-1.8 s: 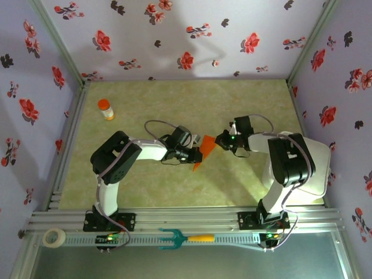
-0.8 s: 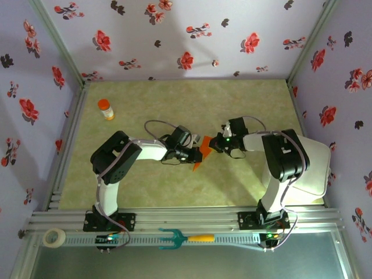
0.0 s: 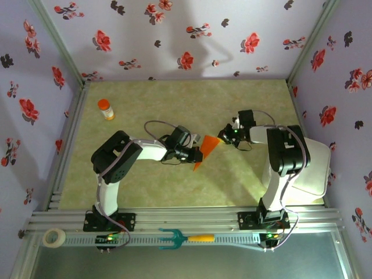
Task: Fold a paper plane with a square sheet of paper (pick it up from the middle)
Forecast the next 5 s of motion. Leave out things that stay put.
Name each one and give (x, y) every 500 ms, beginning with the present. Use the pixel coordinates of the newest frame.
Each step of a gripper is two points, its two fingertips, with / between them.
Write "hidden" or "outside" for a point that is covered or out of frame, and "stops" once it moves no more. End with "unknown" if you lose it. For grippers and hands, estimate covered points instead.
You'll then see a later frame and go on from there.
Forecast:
orange paper plane: (205, 149) (205, 149) (205, 149) (205, 149) (198, 150) stops
robot's left gripper: (203, 160)/(203, 160) (203, 160)/(203, 160) (203, 160)/(203, 160) (203, 160)/(203, 160) (196, 161)/(196, 161) (191, 155)/(194, 154) (186, 158)/(189, 157) (185, 160)/(190, 158) (187, 160)/(192, 159) (189, 161)/(193, 159) (193, 161)/(195, 160)
robot's right gripper: (219, 138)/(219, 138) (220, 128)/(220, 128) (216, 140)/(216, 140) (224, 132)/(225, 133) (213, 146)/(214, 147) (207, 150)/(209, 151) (203, 152)/(205, 154) (202, 153)/(205, 155) (202, 153)/(204, 155) (201, 156)/(202, 157) (199, 157)/(201, 158)

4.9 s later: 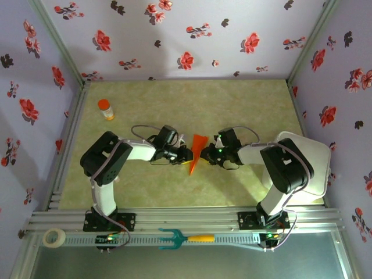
orange paper plane: (197, 151) (190, 148) (183, 146) (179, 150) (175, 154) (175, 153) (176, 152) stops
robot's left gripper: (193, 161)/(195, 160) (198, 162)/(198, 162) (183, 153)/(184, 153) (172, 159)/(172, 159) (171, 161)/(173, 161) (171, 161)/(174, 162) (171, 161)/(177, 161) (172, 159)/(179, 159) (170, 155)/(179, 155) (139, 137)/(154, 135) (97, 137)/(117, 133)
robot's right gripper: (200, 157)/(201, 158) (199, 157)/(201, 158) (202, 155)/(204, 157) (202, 156)/(204, 157) (202, 156)/(204, 157) (202, 156)/(204, 157) (202, 156)/(204, 157) (203, 155)/(205, 157) (208, 146)/(212, 147) (237, 123)/(255, 125) (252, 128)/(269, 130)

